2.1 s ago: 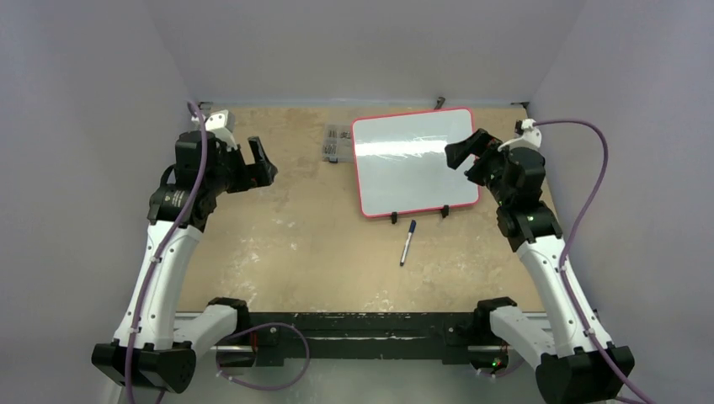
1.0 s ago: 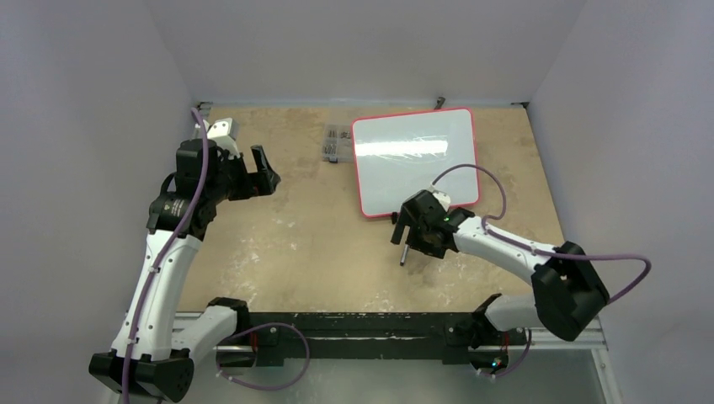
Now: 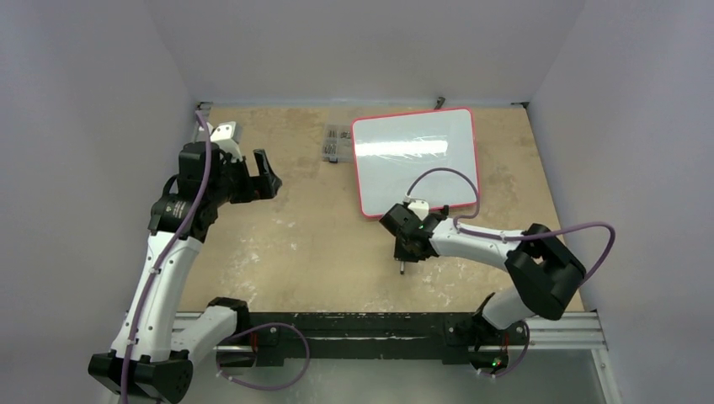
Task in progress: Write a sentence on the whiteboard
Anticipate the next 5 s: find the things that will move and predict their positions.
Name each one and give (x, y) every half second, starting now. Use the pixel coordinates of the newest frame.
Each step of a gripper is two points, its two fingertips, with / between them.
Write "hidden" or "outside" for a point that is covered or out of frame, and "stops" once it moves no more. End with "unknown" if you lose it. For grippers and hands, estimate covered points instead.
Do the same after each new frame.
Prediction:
white marker pen: (403, 252) (396, 258) (377, 236) (367, 219) (365, 215) (364, 214) (364, 215) (363, 214) (362, 200) (359, 162) (360, 164)
blue marker cap: hidden (382, 232) (366, 214) (353, 201) (349, 201) (348, 201) (348, 202) (347, 202) (345, 191) (335, 158) (335, 160)
robot's left gripper: (246, 184)/(280, 181) (278, 191)/(302, 195) (313, 203)/(329, 210) (334, 207)/(348, 207) (345, 201)/(355, 198) (346, 205)/(354, 202) (348, 208)/(355, 205) (352, 206)/(353, 205) (352, 194)/(354, 194) (340, 157)/(341, 158) (331, 156)/(331, 157)
robot's right gripper: (403, 256)/(404, 256) (398, 265)/(399, 264) (376, 241)/(377, 240) (371, 223)/(373, 221) (368, 225)/(369, 223) (371, 220)/(372, 219) (370, 220)/(371, 218) (369, 220)/(370, 217) (365, 204)/(398, 181) (385, 173)/(409, 164) (372, 182)/(384, 173)

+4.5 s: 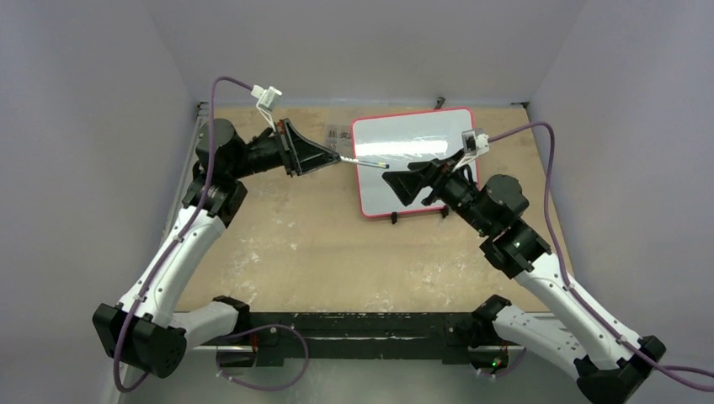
white marker pen: (359, 162) (360, 164) (360, 167) (360, 169) (360, 167) (359, 165) (359, 163) (359, 161) (360, 163) (363, 169) (370, 171)
robot's left gripper: (338, 155)/(339, 156) (331, 157)/(331, 158) (336, 160)/(336, 160) (339, 165)/(340, 165) (339, 162)/(339, 163) (338, 162)/(339, 162) (338, 161)/(339, 162) (338, 160)/(339, 161) (339, 161)/(340, 163) (343, 169)/(343, 171) (334, 169)/(335, 172)
robot's right gripper: (385, 172)/(408, 163) (372, 182)/(384, 173) (363, 179)/(370, 171) (352, 177)/(358, 172) (344, 171)/(345, 168) (346, 167)/(346, 165) (345, 164)/(345, 162) (343, 159)/(343, 157) (343, 160)/(343, 159) (346, 166)/(346, 166) (353, 167)/(353, 166)

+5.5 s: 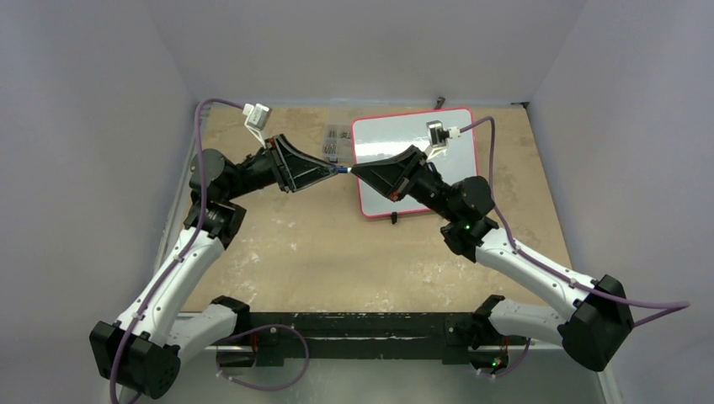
white marker pen: (370, 171) (370, 171) (375, 169) (397, 172) (412, 179) (420, 185) (425, 188) (429, 190) (433, 193) (435, 198) (435, 201)
blue marker cap: (339, 170) (339, 170) (329, 170) (312, 181) (305, 216) (305, 241) stops
robot's left gripper: (334, 166)/(335, 168) (335, 165)/(335, 166) (327, 172)/(328, 173) (311, 172)/(313, 171) (297, 227)/(299, 226) (299, 241)/(302, 241) (288, 234)/(311, 228) (308, 174)/(332, 174) (337, 139)/(358, 142) (348, 130)/(363, 134) (355, 123)/(370, 127)
robot's right gripper: (353, 167)/(353, 166) (353, 167)/(353, 167) (360, 170)/(361, 170) (389, 167)/(390, 167) (401, 176)/(402, 176) (410, 181)/(411, 181) (415, 184)/(417, 184) (419, 185)/(421, 185) (423, 187)/(425, 187) (424, 193)/(426, 192) (424, 196)/(426, 196)

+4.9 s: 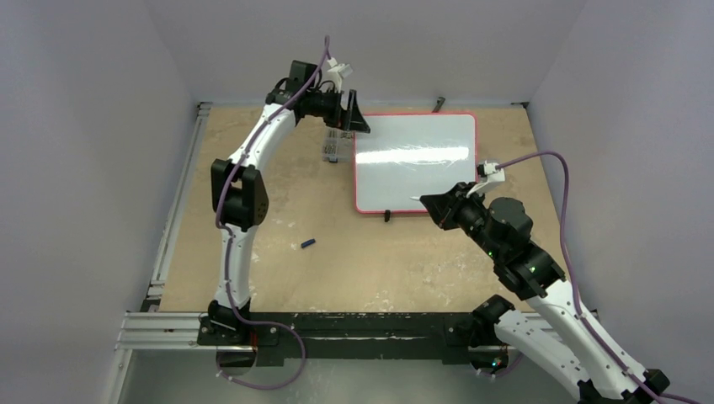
red-framed whiteboard: (415, 163) (415, 163) (415, 163) (415, 163) (413, 166) (408, 185) (407, 184) (411, 168) (408, 179) (405, 192) (404, 202)
robot's left gripper: (355, 126)/(369, 129) (346, 113)/(358, 115) (356, 145)/(364, 143) (370, 159)/(371, 159) (369, 164)/(369, 164) (362, 178)/(362, 178) (358, 181)/(358, 180) (361, 168)/(361, 168) (363, 182)/(363, 183) (362, 208)/(362, 209) (359, 216)/(361, 219)

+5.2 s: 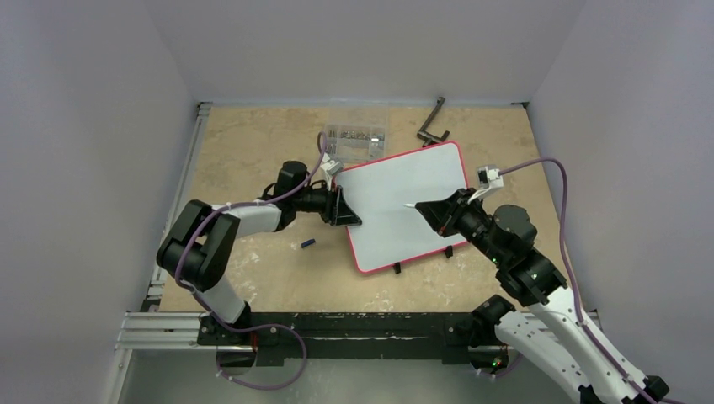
robot's left gripper: (357, 216)/(361, 221) (353, 210)/(360, 219) (343, 211)/(358, 225) (330, 204)/(350, 218) (311, 160)/(338, 176) (325, 140)/(347, 147) (346, 140)/(360, 143) (352, 151)/(362, 151) (364, 165)/(370, 165) (369, 171)/(373, 171) (372, 171)/(372, 171)

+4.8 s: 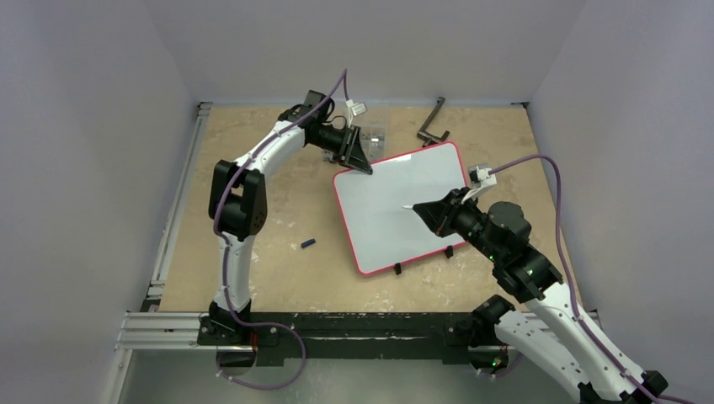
white marker pen: (427, 209) (427, 208) (425, 205) (414, 204) (397, 201) (381, 197) (369, 194) (364, 193) (369, 195) (376, 194) (374, 191)
robot's right gripper: (416, 205)/(418, 204) (416, 204)/(418, 204) (414, 200)/(416, 199) (403, 200)/(405, 199) (388, 194)/(389, 193) (367, 192)/(369, 191) (355, 189)/(357, 187) (353, 187)/(356, 185) (361, 187)/(363, 186) stops

